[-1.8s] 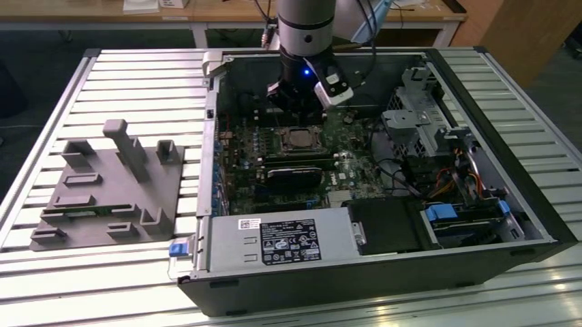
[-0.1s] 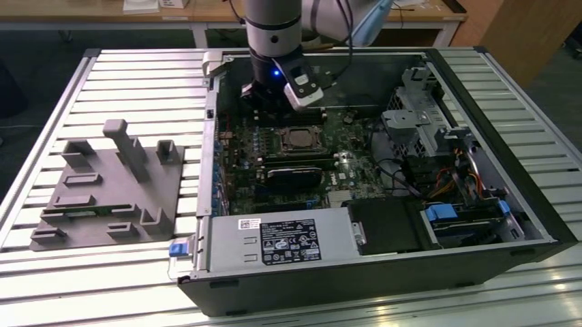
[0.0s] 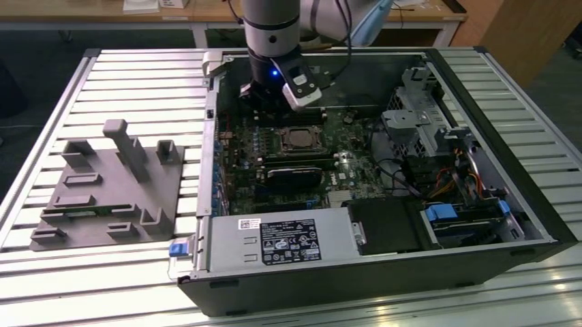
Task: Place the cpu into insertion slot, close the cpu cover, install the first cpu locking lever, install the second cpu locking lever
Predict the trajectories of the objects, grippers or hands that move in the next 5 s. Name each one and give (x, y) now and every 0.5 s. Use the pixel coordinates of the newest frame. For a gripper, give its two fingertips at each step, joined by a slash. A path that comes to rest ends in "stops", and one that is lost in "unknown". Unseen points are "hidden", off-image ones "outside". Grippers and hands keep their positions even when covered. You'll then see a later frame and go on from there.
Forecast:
metal cpu locking lever: (270, 120) (270, 120) (271, 119) (271, 119) (274, 117) (276, 115) (276, 115) (276, 115) (279, 115) (283, 115) (288, 117)
gripper: (281, 130)/(280, 130) (276, 130)/(275, 130) (272, 129)/(272, 129) (271, 125)/(271, 125) (270, 121)/(269, 121) (269, 118)/(269, 118) (268, 115)/(268, 115) (268, 114)/(268, 114) (273, 114)/(273, 114) (282, 114)/(281, 114) (290, 114)/(290, 114)

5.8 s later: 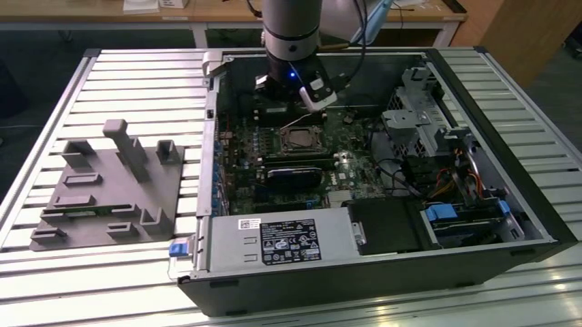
gripper: (292, 114)/(292, 114) (295, 115)/(295, 115) (295, 118)/(294, 119) (295, 121)/(295, 121) (299, 121)/(298, 121) (300, 121)/(299, 121) (302, 121)/(301, 121) (304, 121)/(303, 121) stops

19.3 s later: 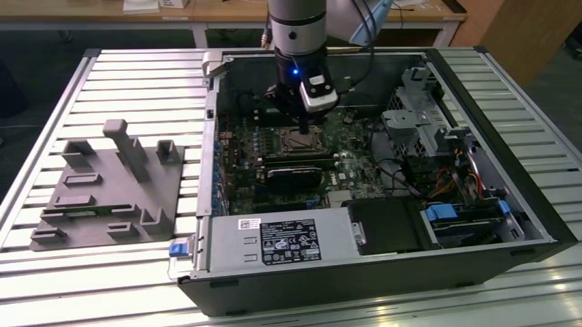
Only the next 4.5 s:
gripper: (306, 136)/(305, 136) (307, 141)/(306, 141) (307, 143)/(306, 143) (307, 144)/(306, 144) (306, 146)/(306, 146) (303, 149)/(302, 149) (299, 153)/(298, 153) (297, 155)/(296, 155) (293, 155)/(293, 155) (291, 154)/(291, 154)

